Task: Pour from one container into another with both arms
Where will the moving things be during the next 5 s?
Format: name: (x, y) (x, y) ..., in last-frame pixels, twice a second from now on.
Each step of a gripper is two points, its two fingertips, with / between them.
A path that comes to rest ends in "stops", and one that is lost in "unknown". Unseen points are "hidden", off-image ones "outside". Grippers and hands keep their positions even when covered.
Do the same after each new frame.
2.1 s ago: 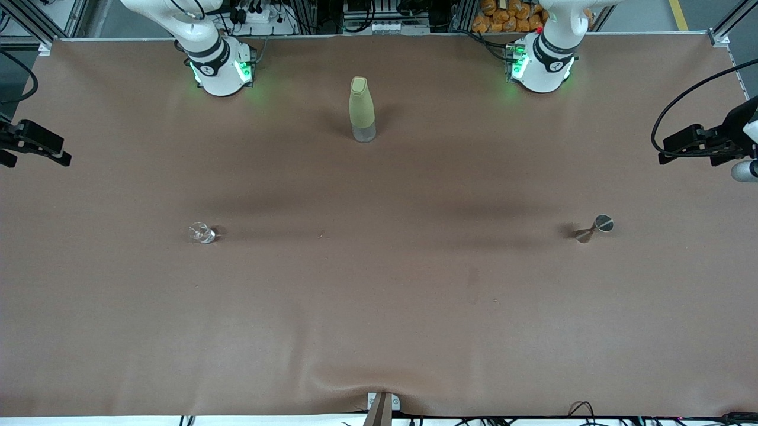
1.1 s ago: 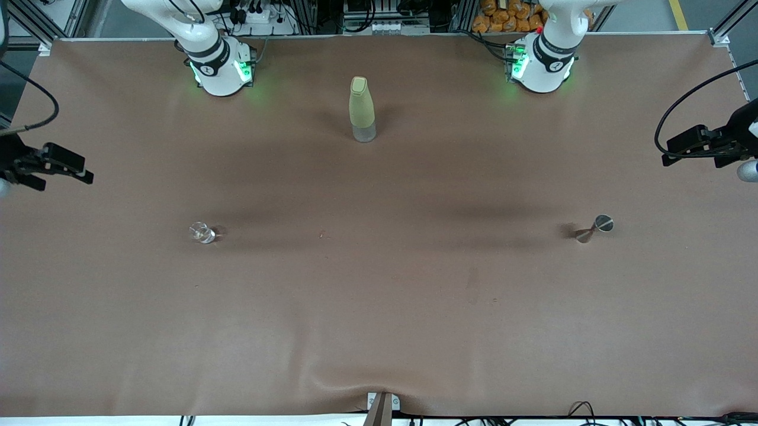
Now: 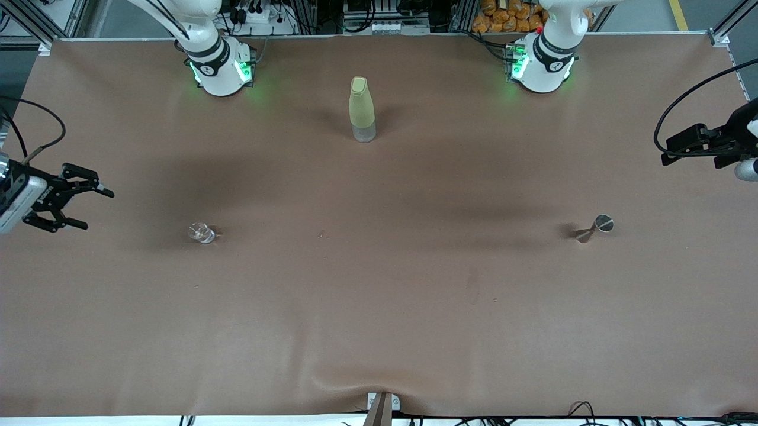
robot's left gripper: (664, 163)/(713, 165) (664, 162)/(713, 166) (670, 161)/(714, 170) (686, 172)/(715, 195) (671, 191)/(684, 224) (642, 206)/(647, 241) (619, 211)/(623, 245) (609, 212)/(613, 243) (601, 214)/(605, 246) (590, 218)/(593, 245) (589, 221)/(591, 244)
robot's right gripper: (88, 225)/(112, 196) (129, 239)/(142, 206) (153, 243)/(163, 212) (171, 245)/(179, 215) (187, 246)/(194, 216) (195, 249)/(202, 220) (200, 250)/(206, 222) (202, 247)/(207, 225) (204, 244)/(208, 228) (204, 245)/(207, 228) (207, 256)/(210, 239)

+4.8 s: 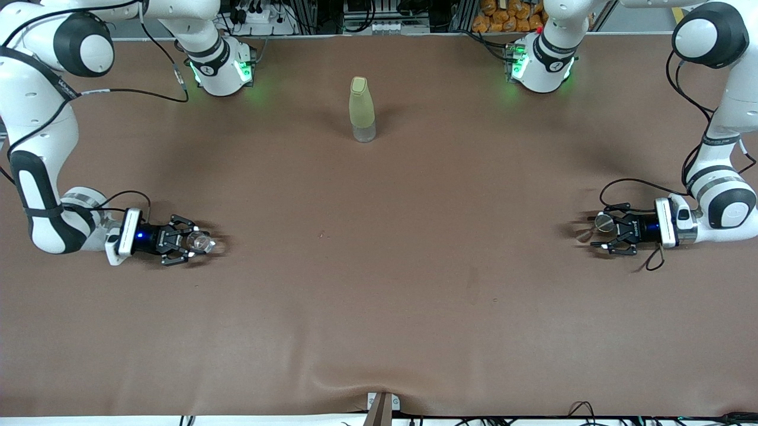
small clear glass cup: (203, 243) (209, 251) (231, 263) (251, 268) (271, 260) (282, 242) (310, 228) (349, 210) (374, 195) (384, 200) (388, 213)
metal hourglass-shaped jigger: (595, 228) (594, 230) (592, 233) (586, 236) (569, 242) (537, 247) (481, 256) (424, 253) (388, 243) stops
robot's left gripper: (589, 220)/(592, 244) (588, 224)/(590, 241) (587, 230)/(588, 238) (581, 234)/(582, 241) (562, 241)/(562, 249) (530, 247)/(530, 255) (476, 260)/(477, 268) (419, 259)/(420, 266) (378, 244)/(379, 252) stops
robot's right gripper: (205, 251)/(208, 234) (214, 260)/(216, 242) (236, 275)/(239, 255) (255, 281)/(259, 260) (277, 273)/(282, 252) (288, 254)/(294, 233) (311, 244)/(320, 222) (357, 222)/(365, 202) (381, 207)/(389, 187) (392, 201)/(401, 181) (394, 225)/(403, 206)

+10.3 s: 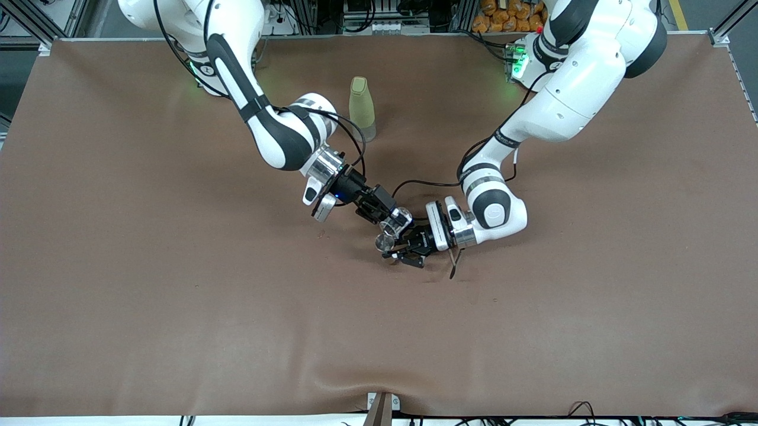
small clear glass cup: (397, 221) (399, 220) (400, 219) (400, 221) (401, 221) (401, 221) (401, 222) (388, 230) (365, 244) (319, 266) (276, 288)
metal hourglass-shaped jigger: (386, 247) (387, 248) (388, 249) (390, 250) (389, 250) (389, 250) (387, 250) (396, 255) (415, 267) (452, 262) (494, 253)
robot's left gripper: (381, 249)/(383, 256) (382, 250)/(383, 257) (382, 251)/(384, 258) (385, 253)/(386, 260) (384, 252)/(386, 259) (383, 252)/(385, 259) (381, 251)/(383, 258) (387, 256)/(389, 263) (410, 270)/(412, 277) (442, 268)/(445, 275) (488, 255)/(490, 263)
robot's right gripper: (399, 229)/(406, 224) (401, 226)/(408, 222) (403, 224)/(409, 221) (402, 226)/(408, 223) (404, 225)/(408, 224) (406, 224)/(409, 225) (406, 224)/(408, 226) (401, 228)/(404, 228) (370, 248)/(378, 244) (318, 272)/(331, 266) (274, 293)/(289, 287)

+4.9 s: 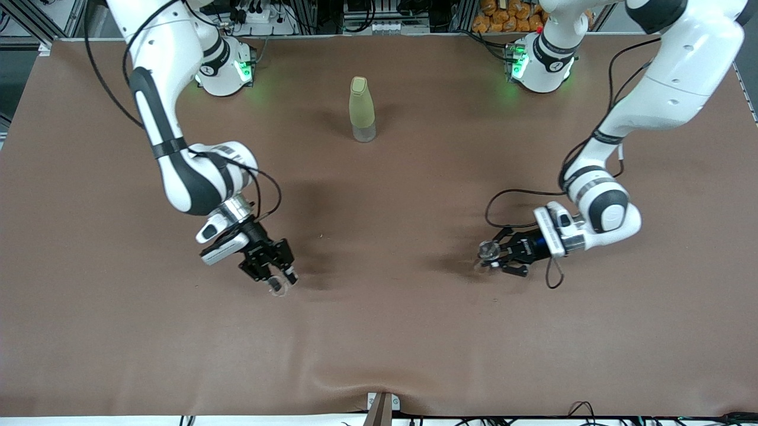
small clear glass cup: (278, 285) (267, 300) (264, 305) (259, 308) (253, 301) (247, 295) (238, 287) (206, 271) (182, 259) (175, 241) (179, 229)
metal hourglass-shaped jigger: (484, 256) (536, 240) (571, 229) (583, 225) stops
robot's left gripper: (479, 258)/(481, 265) (529, 242)/(531, 250) (566, 228)/(568, 235) (576, 224)/(578, 231) (576, 224)/(578, 230) (577, 224)/(579, 231) (576, 224)/(578, 230) (575, 221)/(580, 234) (576, 214)/(584, 238) (598, 208)/(607, 238) (643, 209)/(653, 240)
robot's right gripper: (281, 290)/(295, 283) (273, 303)/(286, 298) (266, 310)/(282, 303) (260, 316)/(275, 305) (244, 315)/(256, 301) (251, 301)/(262, 290) (241, 286)/(253, 280) (207, 271)/(221, 264) (180, 263)/(191, 250) (179, 248)/(185, 232) (183, 237)/(188, 220)

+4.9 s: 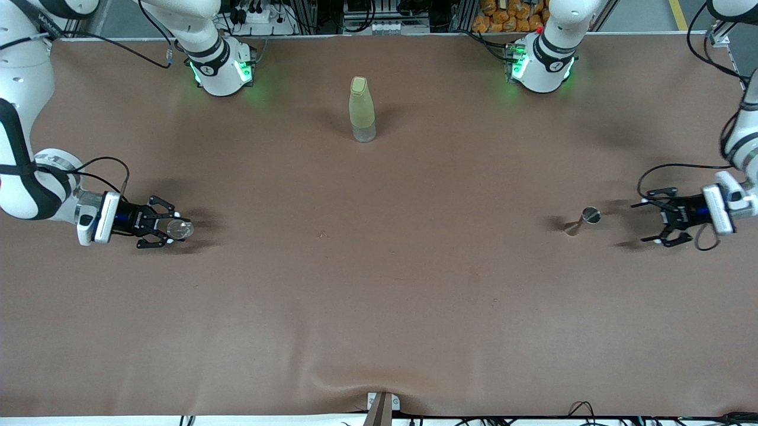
robot's left gripper: (634, 209)/(644, 240) (680, 209)/(692, 240) (678, 217)/(700, 240) (663, 226)/(697, 231) (658, 234)/(696, 228) (656, 234)/(695, 227) (650, 239)/(690, 232) (655, 238)/(695, 230) (638, 248)/(678, 241) (644, 240)/(685, 234) (647, 228)/(689, 223)
robot's right gripper: (184, 239)/(189, 222) (174, 235)/(179, 218) (179, 235)/(184, 219) (179, 235)/(184, 220) (176, 236)/(182, 218) (169, 242)/(178, 217) (165, 241)/(176, 212) (155, 240)/(165, 211) (114, 249)/(125, 216) (80, 267)/(93, 233) (69, 268)/(94, 241)

